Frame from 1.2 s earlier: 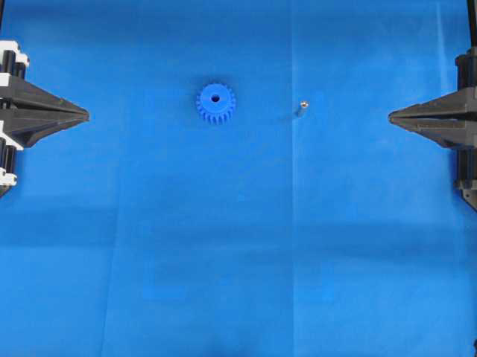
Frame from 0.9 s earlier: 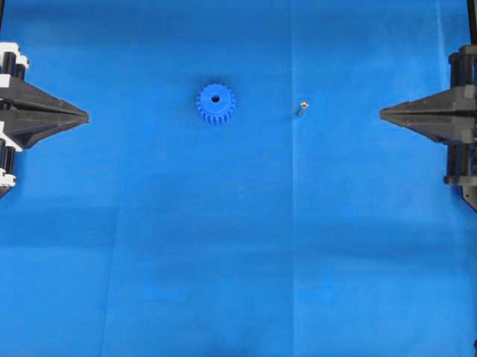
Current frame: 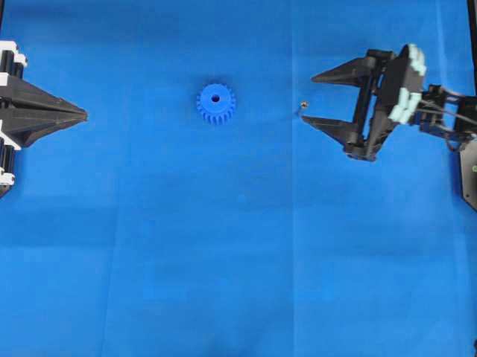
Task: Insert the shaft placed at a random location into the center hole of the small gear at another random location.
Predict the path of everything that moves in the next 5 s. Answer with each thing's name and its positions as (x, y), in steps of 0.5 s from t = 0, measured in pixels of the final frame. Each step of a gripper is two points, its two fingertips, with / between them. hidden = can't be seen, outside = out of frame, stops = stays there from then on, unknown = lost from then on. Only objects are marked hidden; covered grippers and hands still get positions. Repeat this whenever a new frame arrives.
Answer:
small metal shaft: (302, 109) (302, 109) (303, 107) (302, 106) (299, 99) (268, 94) (229, 88) (212, 88) (213, 92) (215, 96) (215, 97)
robot's right gripper: (300, 119)/(311, 82) (289, 122)/(302, 90) (296, 107)/(298, 101) (296, 105)/(297, 102) (292, 97)/(293, 93) (271, 93)/(273, 90) (213, 87)/(214, 83) (201, 85)/(202, 81) (204, 94)/(205, 90) stops

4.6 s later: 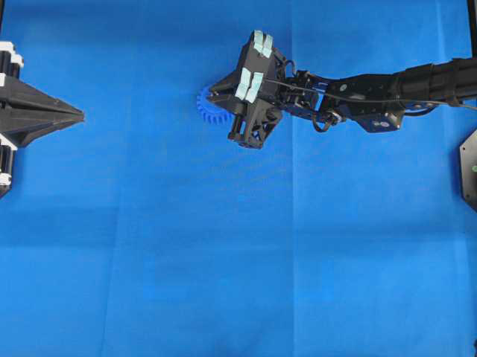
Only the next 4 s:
robot's right gripper: (205, 97)/(207, 93) (205, 97)/(206, 93) (201, 104)/(210, 85) (195, 106)/(210, 73) (193, 90)/(208, 54) (216, 95)/(230, 59) (276, 105)/(289, 68) (293, 107)/(305, 70) (293, 108)/(305, 70)

